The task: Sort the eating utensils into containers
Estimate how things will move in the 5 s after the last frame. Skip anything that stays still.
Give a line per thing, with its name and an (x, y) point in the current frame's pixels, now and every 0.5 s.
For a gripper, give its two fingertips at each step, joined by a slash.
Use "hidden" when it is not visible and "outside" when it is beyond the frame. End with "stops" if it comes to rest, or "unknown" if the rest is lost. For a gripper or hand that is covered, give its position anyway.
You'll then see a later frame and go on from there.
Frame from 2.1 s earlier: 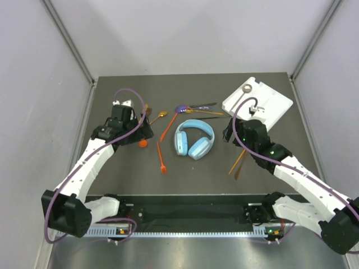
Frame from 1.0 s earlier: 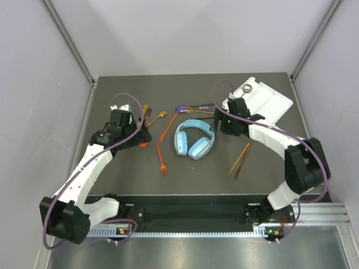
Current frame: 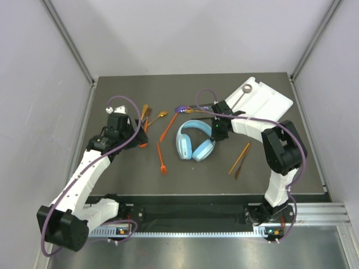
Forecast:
light blue headphones: (196, 141) (196, 130) (201, 114) (209, 113) (231, 115) (259, 117) (280, 130) (278, 144) (277, 148) (277, 152) (278, 152)
robot's left gripper: (129, 144)/(147, 138) (129, 146)/(147, 141) (114, 137)/(132, 128) (104, 129)/(123, 119) (103, 128)/(122, 118) (109, 127)/(128, 118) (115, 125)/(134, 117) (119, 125)/(138, 118) (121, 125)/(140, 117) stops
robot's right gripper: (212, 140)/(213, 140) (207, 124)/(208, 124) (228, 103)/(229, 103) (231, 101)/(232, 101) (250, 99)/(251, 99) (284, 120)/(285, 121) (304, 145)/(305, 146) (299, 159)/(300, 160) (297, 162)/(298, 163) (294, 159)/(304, 172) (304, 124)/(313, 137)

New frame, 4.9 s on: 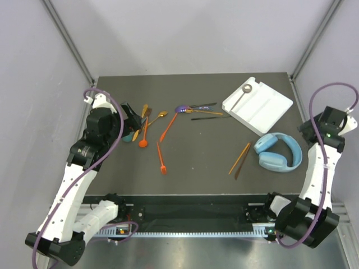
white cutlery tray: (257, 106) (257, 106) (257, 106) (257, 106) (257, 106) (247, 96) (237, 82) (212, 123) (200, 139) (191, 141) (188, 140)
silver spoon: (240, 98) (240, 98) (240, 98) (240, 98) (239, 97) (230, 91) (217, 79) (190, 127) (177, 144) (169, 145) (168, 143)
robot's left gripper: (123, 125)/(141, 117) (128, 135)/(145, 128) (128, 137)/(145, 129) (128, 137)/(145, 129) (129, 138)/(146, 130) (129, 138)/(146, 130) (129, 140)/(146, 132) stops
robot's right gripper: (304, 130)/(313, 143) (281, 108)/(290, 116) (277, 106)/(287, 113) (280, 109)/(290, 118) (281, 118)/(281, 118) (275, 109)/(275, 109) (267, 83)/(267, 83) (229, 122)/(229, 122) (224, 132)/(224, 132) (216, 136)/(216, 136) (212, 132)/(219, 133)

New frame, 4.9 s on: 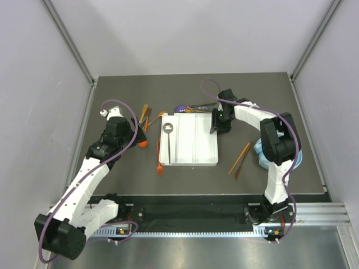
orange spoon: (145, 132) (145, 132) (145, 132) (145, 132) (147, 133) (153, 115) (166, 129) (171, 135) (167, 140) (173, 152) (167, 155)
robot's left gripper: (128, 141)/(145, 133) (135, 143)/(148, 138) (141, 131)/(147, 129) (142, 136)/(148, 134) (147, 132)/(147, 132) (148, 116)/(148, 116) (167, 136)/(167, 136) (167, 134)/(167, 134) (167, 142)/(167, 142) (173, 153)/(173, 153) (165, 155)/(165, 155)
robot's right gripper: (211, 133)/(218, 134) (222, 119)/(230, 120) (228, 135)/(236, 135) (227, 134)/(235, 134) (226, 134)/(234, 134) (223, 139)/(230, 138) (220, 124)/(228, 124) (216, 124)/(227, 123) (216, 132)/(228, 125) (203, 126)/(211, 114) (203, 128)/(212, 112)

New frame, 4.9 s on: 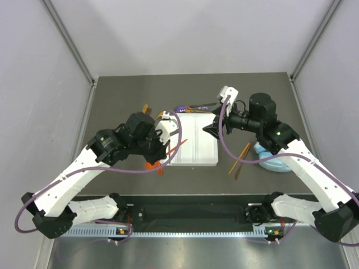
orange spoon: (165, 155) (177, 150) (179, 154) (179, 154) (180, 153) (178, 154) (175, 160) (172, 160) (169, 151) (170, 146) (172, 142)
robot's left gripper: (166, 156)/(166, 156) (176, 151)/(176, 151) (181, 155)/(181, 155) (181, 156)/(181, 156) (180, 155)/(180, 155) (179, 155)/(179, 155) (174, 162)/(174, 162) (171, 165)/(171, 165) (167, 156)/(167, 156) (174, 151)/(174, 151) (171, 142)/(171, 142)
robot's right gripper: (203, 127)/(212, 112) (196, 134)/(202, 119) (190, 143)/(195, 128) (188, 144)/(194, 129) (188, 146)/(194, 130) (187, 153)/(194, 137) (183, 158)/(188, 141) (180, 161)/(183, 144) (183, 152)/(189, 135) (191, 150)/(201, 135) (203, 133)/(218, 124)

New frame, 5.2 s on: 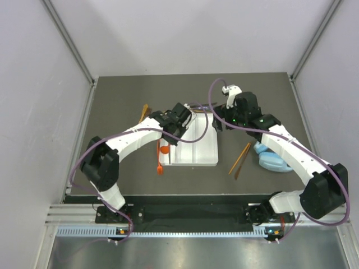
white cutlery tray: (188, 140) (188, 140) (188, 140) (188, 140) (188, 140) (188, 133) (187, 128) stops
silver spoon: (168, 143) (168, 143) (168, 143) (168, 143) (168, 143) (167, 137) (167, 132) stops
orange spoon: (173, 140) (176, 146) (192, 168) (195, 177) (195, 171) (192, 162) (190, 158) stops
orange knife: (168, 127) (168, 127) hidden (168, 127) (168, 127) (164, 120) (163, 116) stops
robot's left gripper: (172, 142)/(172, 142) (178, 146)/(178, 146) (191, 169)/(191, 169) (195, 182)/(195, 182) (193, 171)/(194, 171) (187, 158)/(189, 162) (185, 157)/(188, 162) (165, 121)/(177, 128) (132, 114)/(148, 117) (129, 118)/(144, 121) (130, 120)/(146, 123)
robot's right gripper: (213, 124)/(230, 118) (223, 121)/(240, 118) (223, 121)/(240, 119) (221, 123)/(237, 122) (222, 126)/(238, 124) (222, 125)/(238, 124) (221, 126)/(238, 124) (197, 148)/(210, 139) (190, 167)/(200, 153) (187, 169)/(193, 155) (184, 169)/(189, 154)

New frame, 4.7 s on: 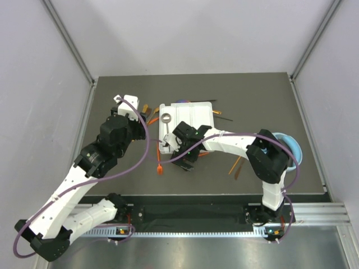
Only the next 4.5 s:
orange spoon: (190, 158) (191, 159) (190, 163) (180, 150) (167, 134) (166, 125) (167, 125) (165, 132) stops
robot's left gripper: (129, 119)/(144, 121) (130, 120)/(146, 123) (132, 121)/(147, 124) (127, 122)/(140, 122) (118, 127)/(129, 123) (99, 129)/(111, 122) (102, 132)/(114, 126) (115, 127)/(127, 122) (128, 131)/(138, 128) (140, 155)/(151, 153)
robot's right gripper: (186, 170)/(191, 155) (185, 170)/(189, 156) (188, 163)/(188, 163) (182, 160)/(182, 159) (159, 126)/(159, 126) (170, 118)/(170, 118) (169, 128)/(169, 128) (165, 130)/(171, 131) (169, 113)/(175, 113) (193, 120)/(200, 121)

